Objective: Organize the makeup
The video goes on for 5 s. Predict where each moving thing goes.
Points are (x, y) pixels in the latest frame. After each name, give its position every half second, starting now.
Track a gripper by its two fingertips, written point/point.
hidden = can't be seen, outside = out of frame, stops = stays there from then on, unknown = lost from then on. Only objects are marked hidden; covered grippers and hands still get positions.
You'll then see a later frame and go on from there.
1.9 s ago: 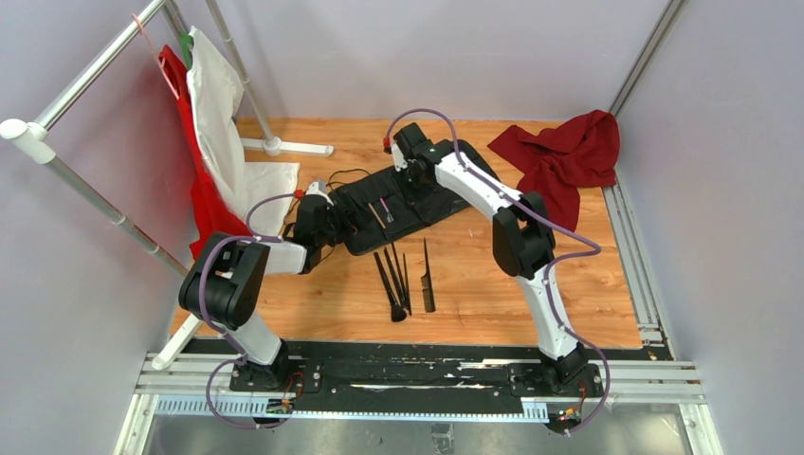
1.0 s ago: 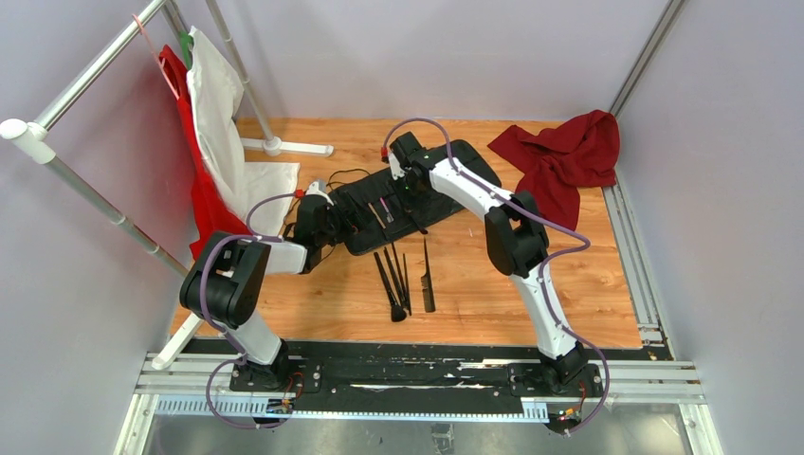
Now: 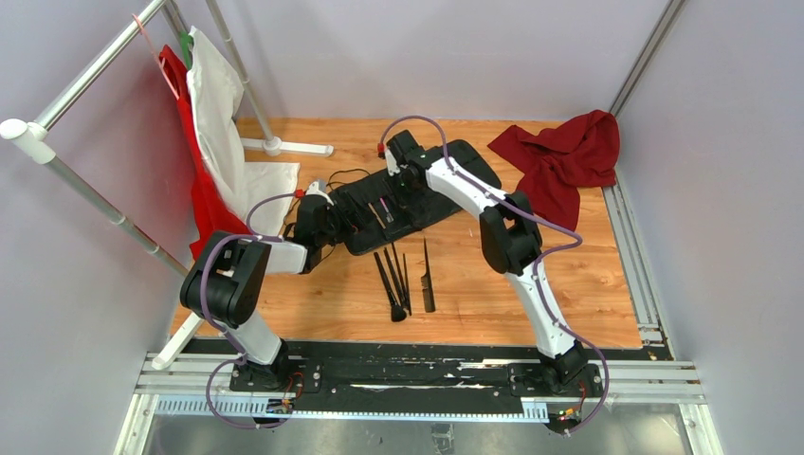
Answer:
robot's right gripper: (399, 209)/(400, 209) (396, 209)/(397, 208) (393, 206)/(394, 205) (389, 203)/(390, 202) (384, 203)/(395, 198) (396, 190)/(408, 184) (406, 242)/(415, 237) (401, 267)/(409, 263) (401, 272)/(409, 267) stops

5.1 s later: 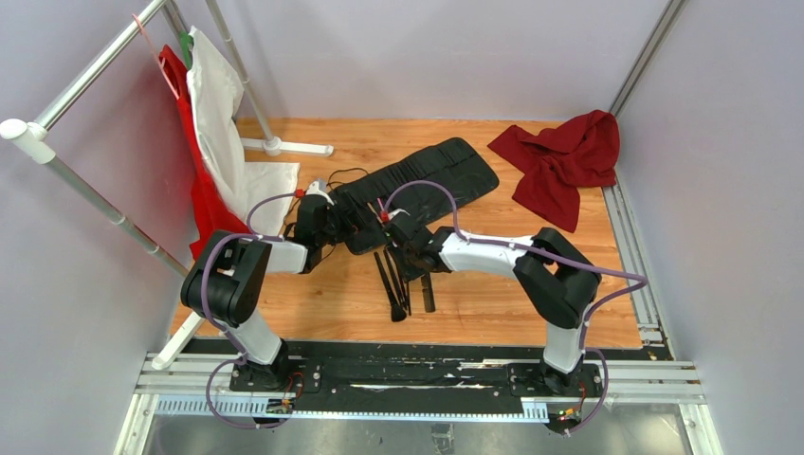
thin black liner brush: (407, 284) (407, 284) (413, 283) (413, 274) (417, 245) (421, 218) (420, 207) (419, 205) (417, 209) stops
robot's right gripper: (402, 276)/(409, 272) (405, 276)/(409, 274) (408, 275)/(408, 275) (414, 272)/(414, 272) (410, 244)/(410, 244) (411, 192)/(411, 192) (413, 194)/(413, 194) (412, 198)/(412, 198) (410, 205)/(410, 205) stops

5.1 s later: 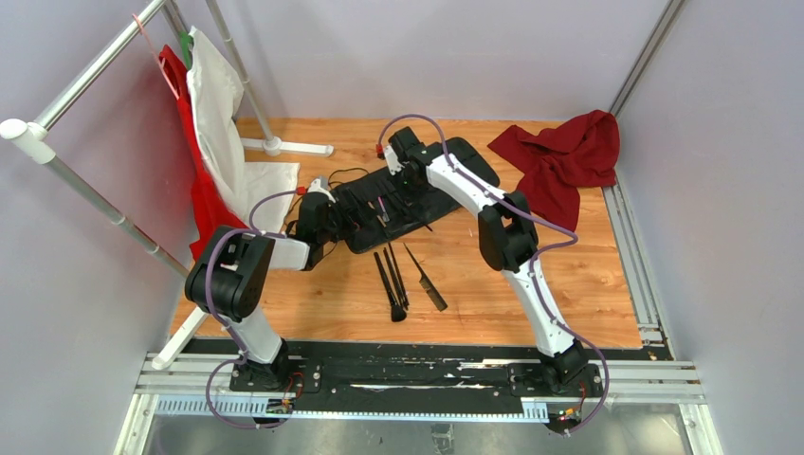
robot's right gripper: (406, 205)/(406, 205) (401, 198)/(401, 198) (396, 191)/(396, 191) (394, 192)/(396, 191) (396, 193)/(400, 191) (398, 184)/(404, 180) (401, 217)/(407, 213) (396, 250)/(403, 246) (391, 260)/(396, 256) (392, 266)/(398, 262) (393, 270)/(398, 267)

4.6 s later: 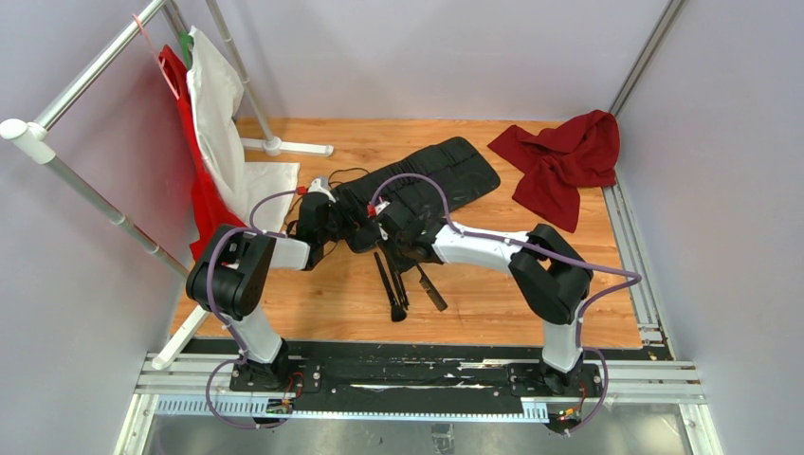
long black makeup brush: (400, 274) (400, 274) (400, 273) (409, 268) (429, 256) (437, 252) (437, 253) (437, 253) (437, 253) (437, 253) (449, 260)
robot's right gripper: (393, 267)/(398, 264) (394, 271)/(399, 267) (396, 271)/(398, 269) (402, 267)/(402, 267) (408, 238)/(408, 238) (424, 228)/(434, 222) (429, 253)/(438, 246) (430, 253)/(438, 247) (431, 253)/(438, 249) (436, 252)/(437, 250) (443, 255)/(443, 255)

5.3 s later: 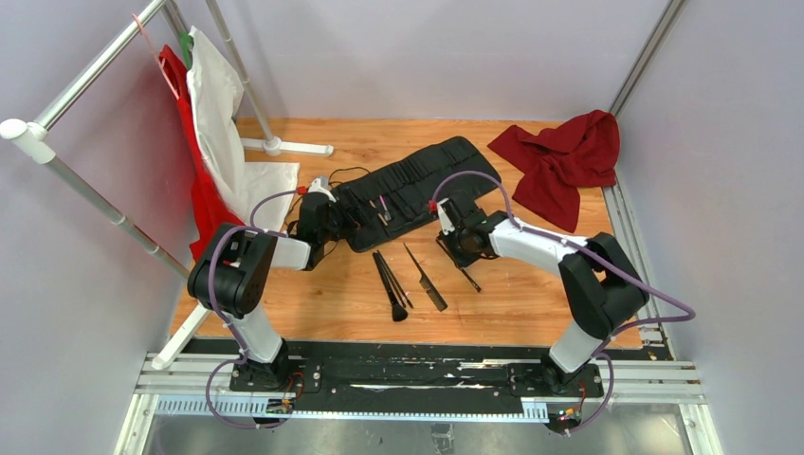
long black makeup brush: (459, 265) (451, 244) (426, 213) (425, 202) (426, 203) (424, 202) (421, 198) (417, 194) (412, 185) stops
robot's right gripper: (457, 263)/(457, 263) (449, 237)/(449, 237) (422, 211)/(422, 211) (422, 200)/(422, 200) (425, 204)/(425, 204) (423, 204)/(423, 204) (420, 200)/(420, 200) (415, 195)/(415, 195) (411, 187)/(411, 187) (410, 192)/(410, 192) (408, 183)/(410, 181)

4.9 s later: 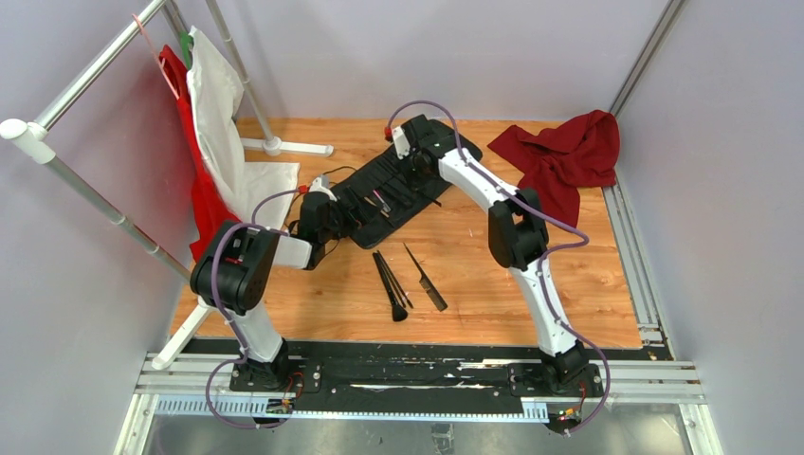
robot's left gripper: (360, 222)/(380, 209) (356, 205)/(378, 191) (362, 173)/(384, 159) (360, 175)/(382, 161) (352, 156)/(377, 143) (340, 143)/(369, 136) (331, 143)/(362, 144) (333, 147)/(363, 150) (336, 163)/(365, 158) (330, 170)/(358, 158) (331, 177)/(357, 163)
robot's right gripper: (409, 186)/(410, 185) (406, 177)/(413, 172) (406, 183)/(416, 176) (412, 185)/(423, 178) (414, 189)/(424, 182) stops

